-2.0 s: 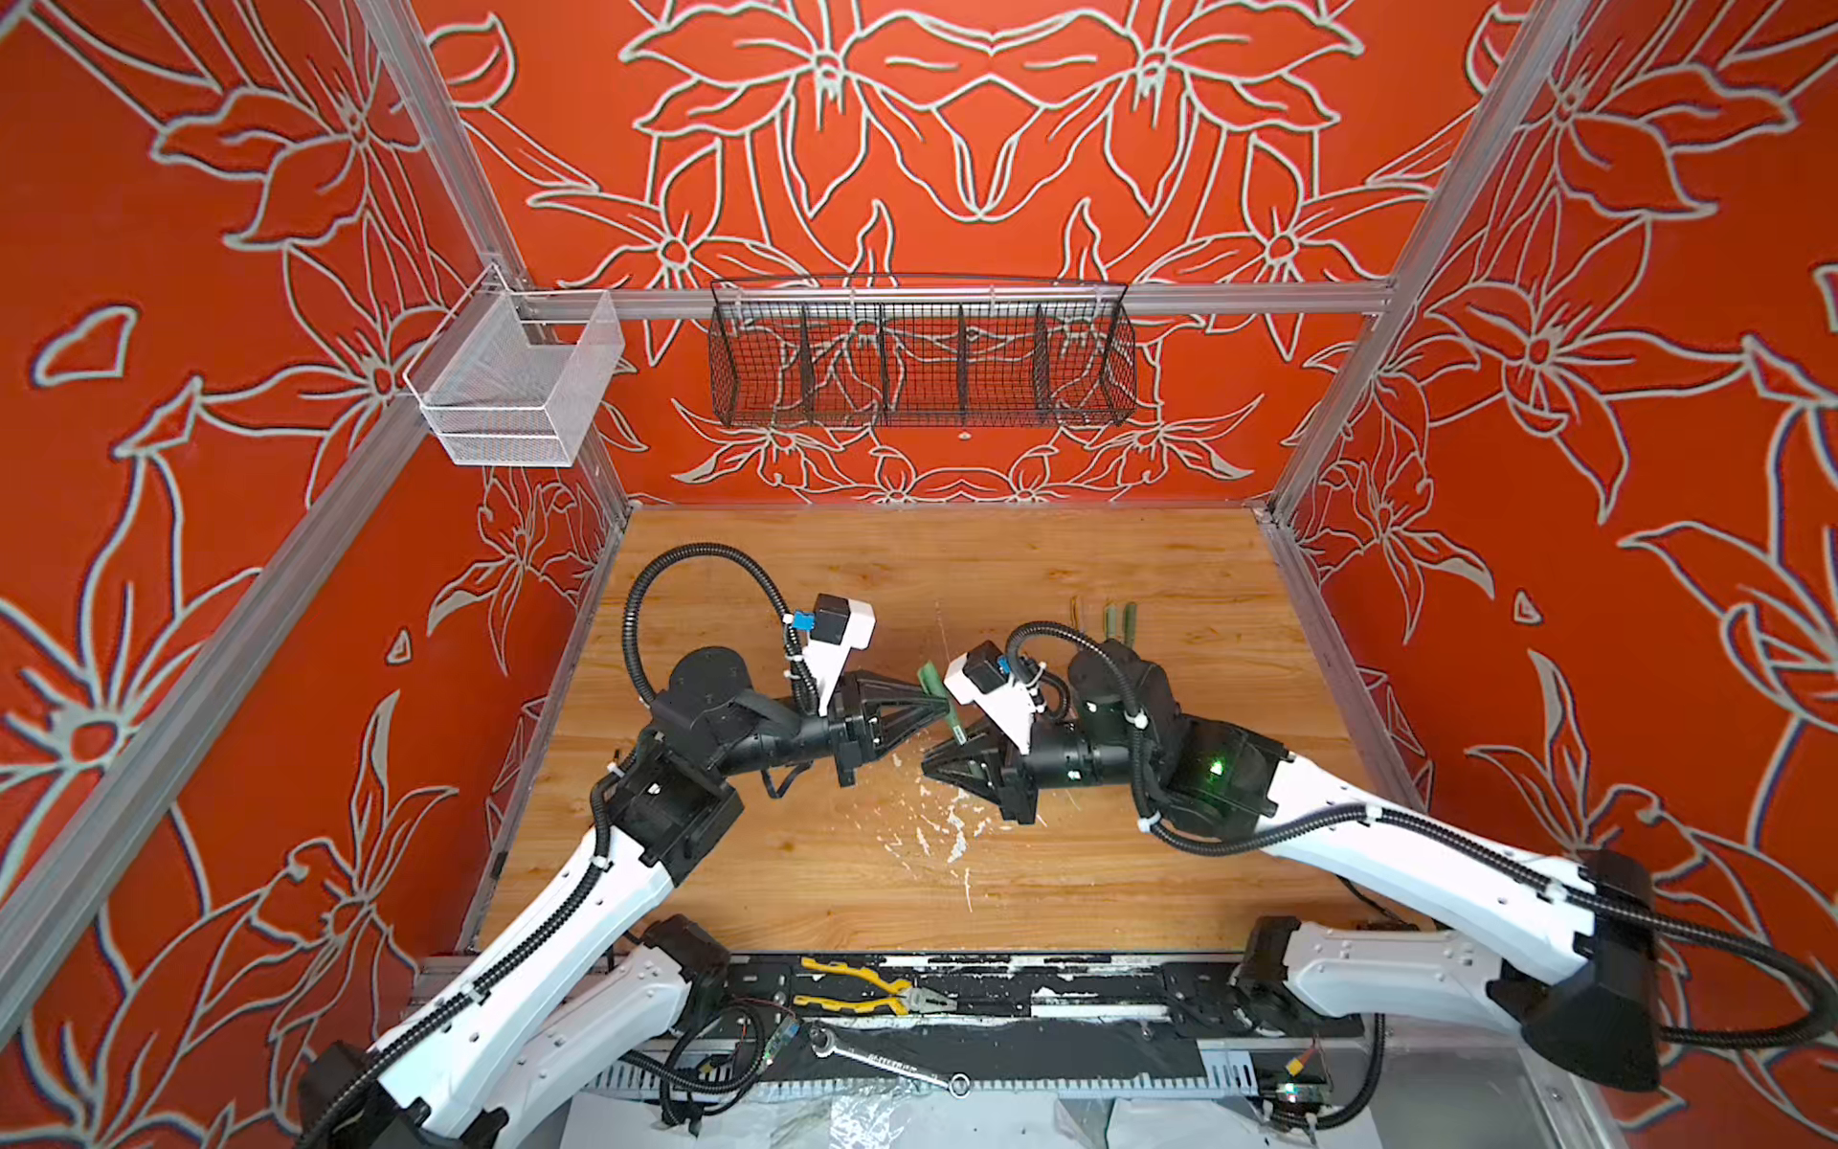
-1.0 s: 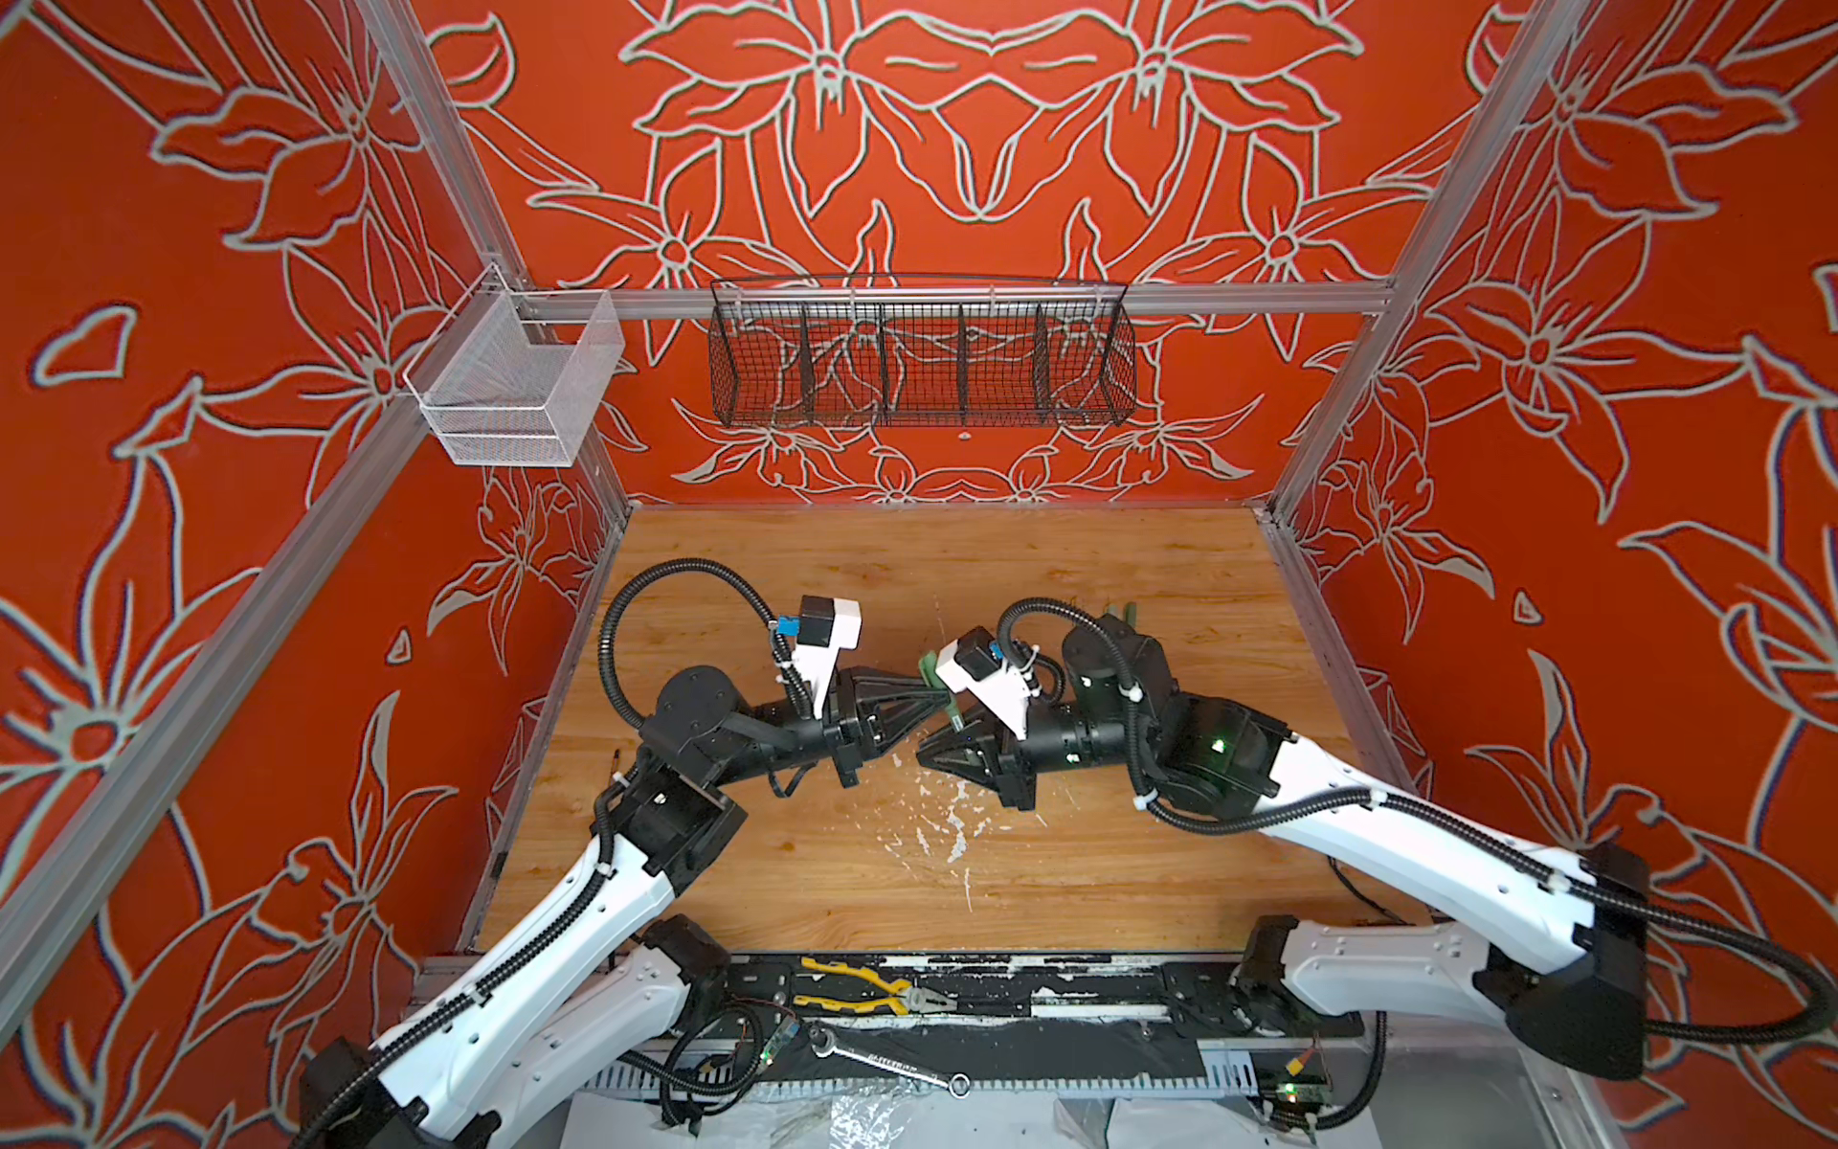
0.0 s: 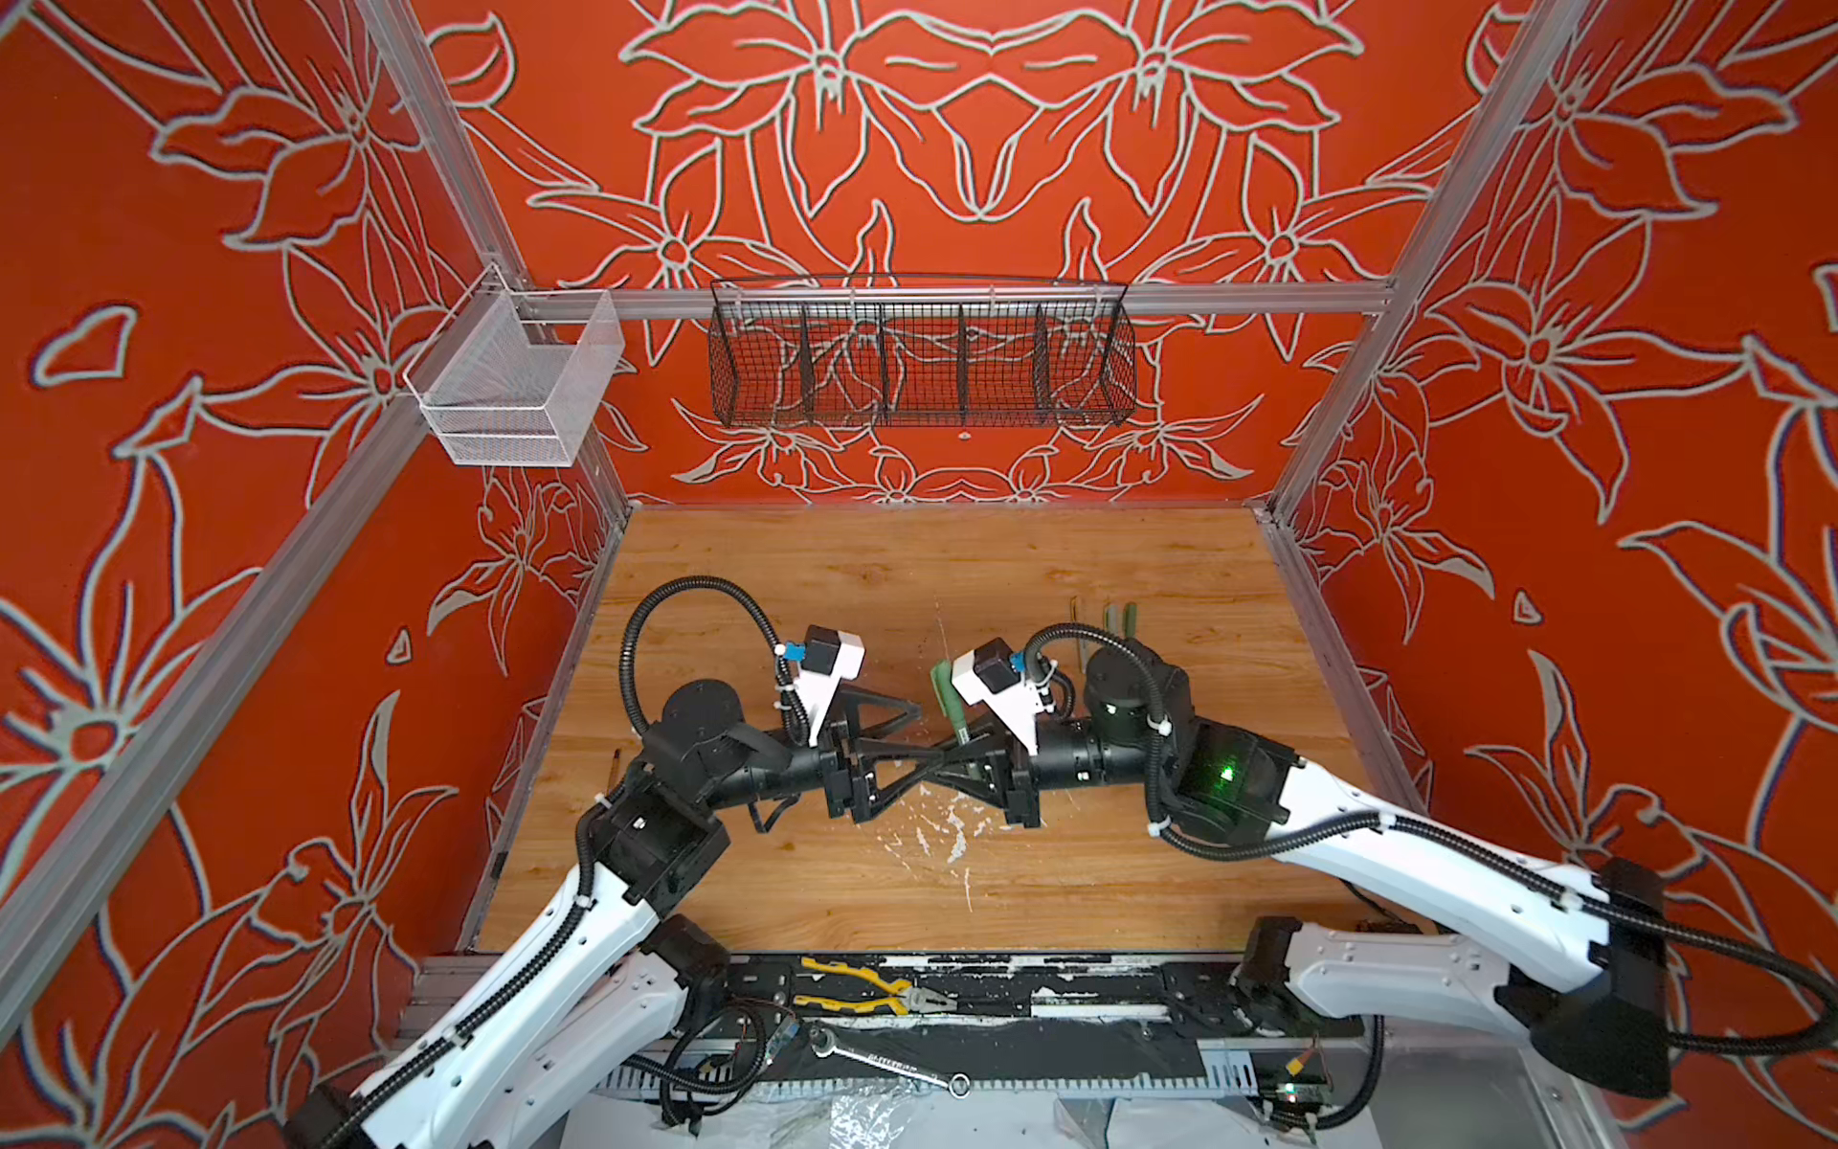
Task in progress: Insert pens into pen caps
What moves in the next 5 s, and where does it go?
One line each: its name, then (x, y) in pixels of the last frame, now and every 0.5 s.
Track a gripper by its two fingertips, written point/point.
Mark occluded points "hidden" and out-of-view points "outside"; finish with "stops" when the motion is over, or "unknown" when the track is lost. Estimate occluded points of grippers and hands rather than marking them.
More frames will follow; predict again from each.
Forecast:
green capped pen: (951, 704) (951, 724) (946, 735) (968, 642) hidden (954, 718) (945, 730) stops
left gripper: (919, 710)/(930, 764) (919, 715)/(933, 779) (922, 709)/(929, 788) (874, 697)/(915, 764) (877, 702)/(922, 754) (900, 703)/(943, 742) (928, 712)/(956, 750) (934, 719)/(951, 748) stops
right gripper: (919, 761)/(916, 773) (911, 792)/(911, 803) (910, 808)/(915, 820) (941, 693)/(946, 702) (976, 684)/(982, 698) (953, 751)/(952, 763) (930, 793)/(933, 804) (923, 800)/(926, 812) (918, 797)/(921, 808) stops

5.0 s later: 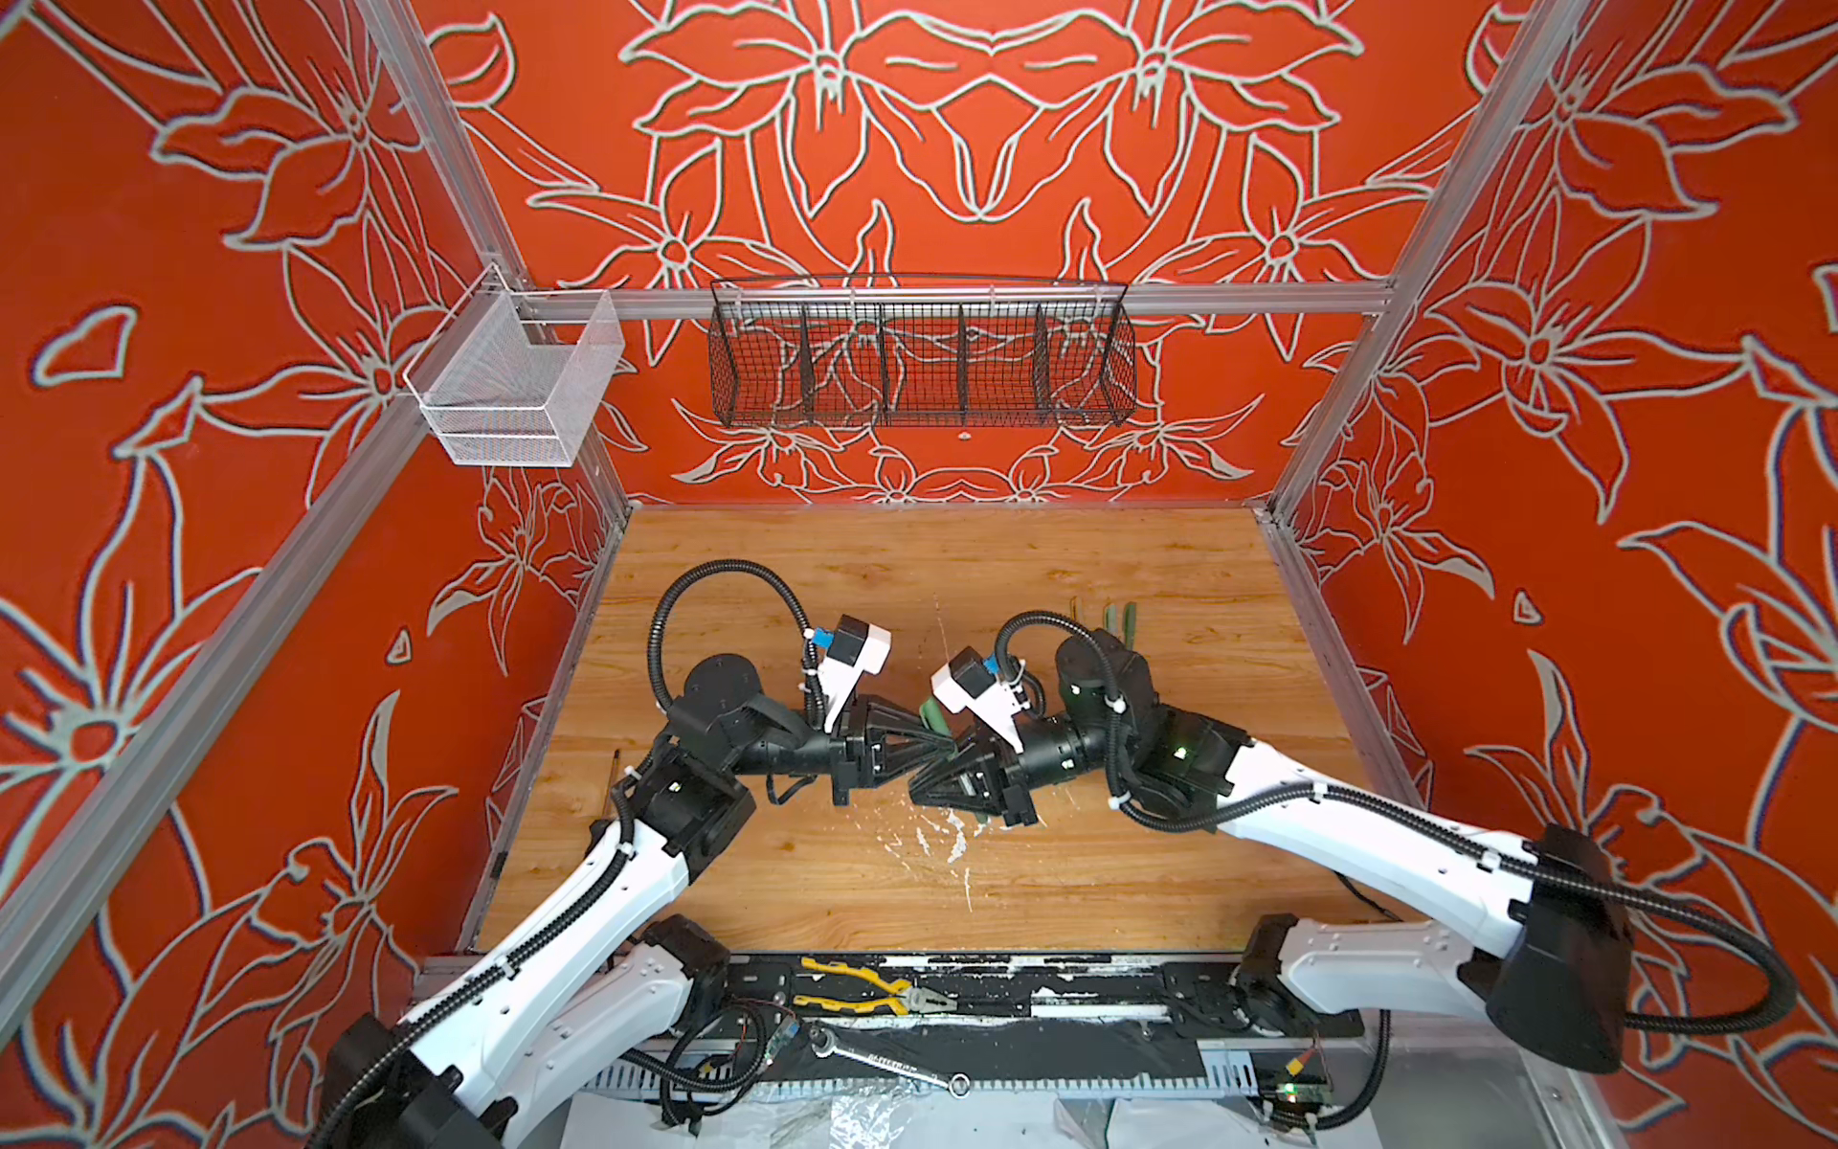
green capped pen: (942, 732) (948, 732) (1002, 675) (1025, 639) (1038, 632) stops
left gripper: (939, 730)/(951, 744) (942, 732)/(954, 747) (913, 701)/(925, 767) (882, 703)/(911, 760) (867, 712)/(902, 770) (866, 710)/(902, 766) (856, 693)/(904, 733) (843, 673)/(876, 685) (820, 682)/(835, 685) (783, 692)/(804, 690) (749, 681)/(777, 676)
right gripper: (910, 790)/(910, 801) (913, 793)/(916, 807) (962, 712)/(965, 721) (1003, 649)/(1017, 655) (1019, 637)/(1037, 640) (1038, 634)/(1055, 637) (1047, 626)/(1067, 634) (1086, 644)/(1094, 670) (1130, 686)/(1146, 702) (1154, 687)/(1178, 693) (1157, 676)/(1186, 684)

